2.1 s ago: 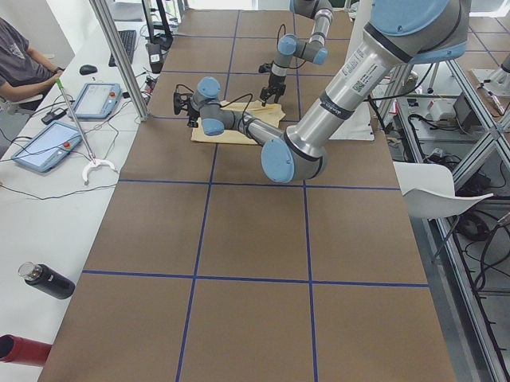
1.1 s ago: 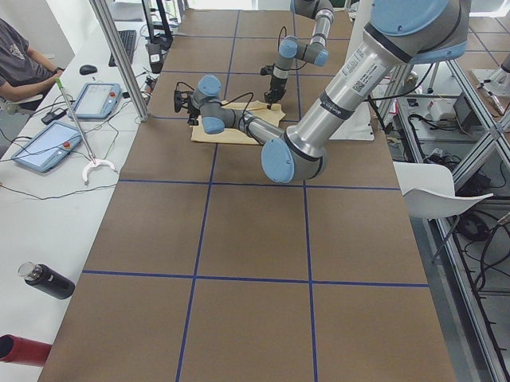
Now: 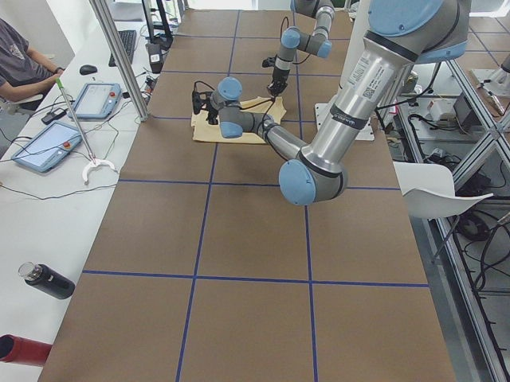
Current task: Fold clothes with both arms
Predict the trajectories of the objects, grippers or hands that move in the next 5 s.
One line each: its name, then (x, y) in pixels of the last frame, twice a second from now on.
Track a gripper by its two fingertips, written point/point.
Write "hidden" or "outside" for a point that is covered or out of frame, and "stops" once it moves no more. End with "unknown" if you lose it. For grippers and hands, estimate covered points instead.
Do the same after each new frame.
pale yellow shirt: (238, 122) (238, 122) (238, 122) (238, 122) (238, 122) (239, 121) (240, 119) (242, 117) (241, 116) (233, 118) (226, 119)
robot's left gripper: (204, 120)/(204, 110) (246, 126)/(243, 116) (267, 131)/(262, 123) (273, 144)/(268, 136) (275, 145)/(270, 137) (278, 144)/(274, 138) (278, 140)/(278, 139) (281, 130)/(281, 130) (284, 111)/(284, 111) (247, 110)/(247, 110) (212, 123)/(212, 122)
robot's right gripper: (273, 102)/(273, 102) (273, 101)/(274, 101) (273, 101)/(274, 101) (273, 101)/(274, 101) (273, 101)/(274, 101) (273, 101)/(274, 101) (273, 101)/(274, 101) (274, 98)/(275, 98) (270, 83)/(270, 83) (240, 88)/(241, 88) (221, 98)/(221, 98)

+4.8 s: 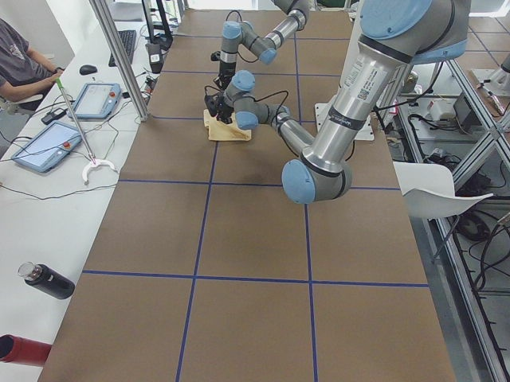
robot's left gripper: (221, 118)/(221, 118) (197, 131)/(197, 130) (191, 137)/(188, 128) (189, 142)/(189, 131) (179, 167)/(183, 156) (162, 200)/(170, 189) (163, 207)/(173, 195) (163, 200)/(181, 180) (177, 201)/(193, 179) (189, 195)/(203, 174) (193, 196)/(206, 175)
robot's right gripper: (226, 97)/(226, 96) (205, 99)/(206, 99) (187, 89)/(200, 86) (187, 79)/(199, 75) (198, 48)/(206, 43) (214, 15)/(216, 9) (222, 3)/outside (224, 5)/outside (227, 9)/(227, 3) (229, 12)/(228, 7) (232, 12)/(230, 7)

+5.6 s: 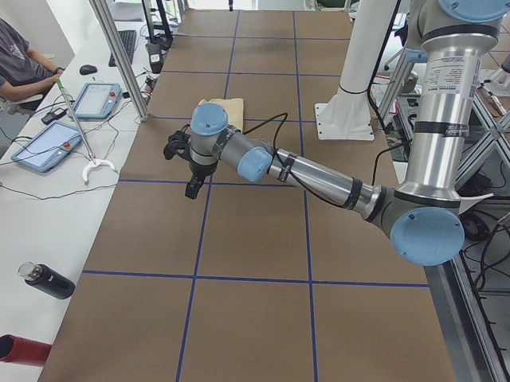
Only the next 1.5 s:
robot's left gripper: (193, 196)/(206, 174) (194, 198)/(207, 176) (194, 211)/(205, 189) (190, 222)/(200, 198)

